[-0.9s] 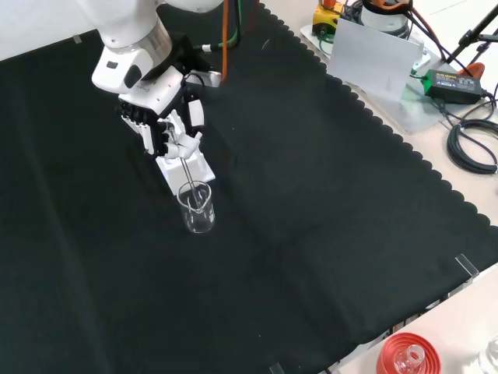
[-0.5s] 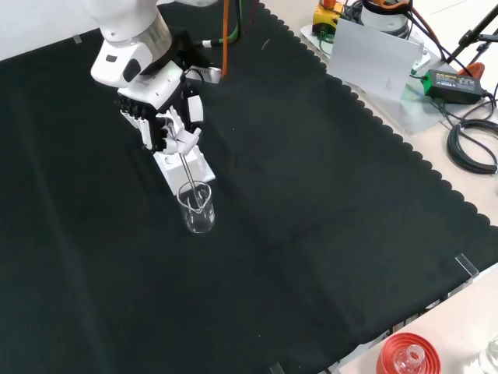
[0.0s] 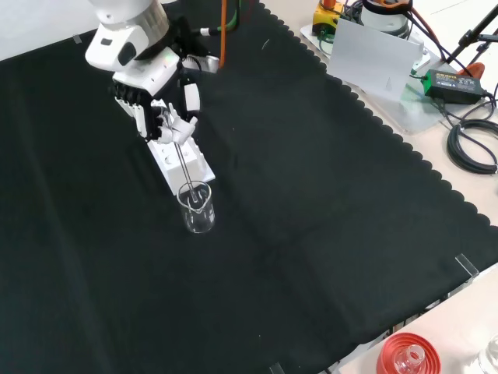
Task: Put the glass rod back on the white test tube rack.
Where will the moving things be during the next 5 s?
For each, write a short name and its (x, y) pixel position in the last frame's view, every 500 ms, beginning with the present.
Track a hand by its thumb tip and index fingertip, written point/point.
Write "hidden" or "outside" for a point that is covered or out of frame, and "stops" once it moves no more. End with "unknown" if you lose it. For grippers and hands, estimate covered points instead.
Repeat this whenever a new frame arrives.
clear glass rod: (180, 155) (172, 135) (160, 109) (148, 88) (142, 76) (140, 73) (140, 74) (142, 79) (140, 82) (136, 84) (132, 87)
white five-fingered robot hand: (177, 139)/(167, 139) (170, 115)/(159, 114) (156, 88)/(145, 86) (142, 66)/(131, 63) (135, 54)/(124, 51) (133, 51)/(122, 48) (132, 53)/(121, 50) (134, 58)/(123, 55) (132, 63)/(121, 60) (128, 66)/(117, 63) (121, 69)/(111, 66)

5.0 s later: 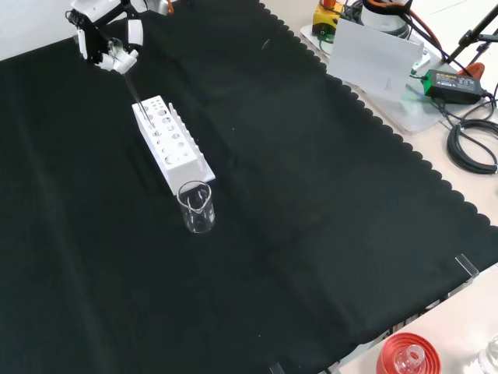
clear glass rod: (132, 87) (135, 95) (139, 101) (142, 106) (145, 111) (145, 113) (145, 113) (145, 114) (146, 113) (147, 112) (145, 116)
white five-fingered robot hand: (121, 69)/(111, 66) (124, 78)/(114, 76) (128, 84)/(117, 81) (131, 89)/(120, 86) (136, 94)/(125, 92) (137, 98)/(125, 97) (138, 97)/(122, 98) (140, 96)/(119, 100) (143, 89)/(112, 97) (145, 79)/(110, 86) (144, 63)/(110, 69)

